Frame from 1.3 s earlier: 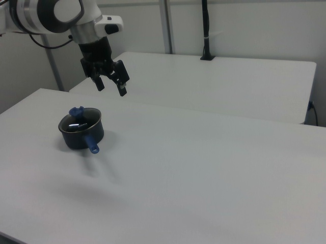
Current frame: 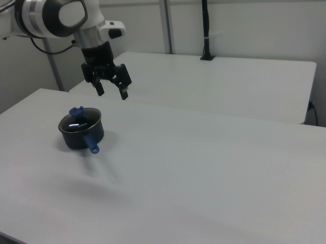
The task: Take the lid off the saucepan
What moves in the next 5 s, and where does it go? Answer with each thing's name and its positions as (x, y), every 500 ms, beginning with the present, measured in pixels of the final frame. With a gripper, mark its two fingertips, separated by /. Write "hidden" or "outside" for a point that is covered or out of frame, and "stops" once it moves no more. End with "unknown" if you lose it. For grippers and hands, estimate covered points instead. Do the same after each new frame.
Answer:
glass lid with blue knob: (79, 119) (79, 119) (80, 119) (80, 117) (80, 115) (81, 115) (81, 115) (81, 113) (84, 112) (88, 112) (93, 112)
black two-finger gripper: (101, 95)/(125, 98) (83, 95)/(100, 102) (71, 96)/(82, 105) (71, 100)/(81, 108) (72, 104)/(80, 111) (73, 107)/(79, 113) (75, 108)/(79, 112) (75, 107)/(79, 111) (77, 105)/(82, 109) (82, 104)/(88, 107) (87, 103)/(94, 106)

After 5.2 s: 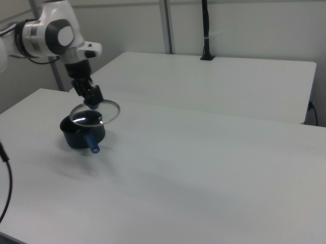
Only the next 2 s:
glass lid with blue knob: (95, 112) (120, 149) (137, 172) (143, 178) (149, 184)
black two-finger gripper: (89, 103)/(96, 105) (114, 138)/(122, 141) (128, 153)/(138, 157) (127, 142)/(141, 148) (127, 130)/(144, 139)

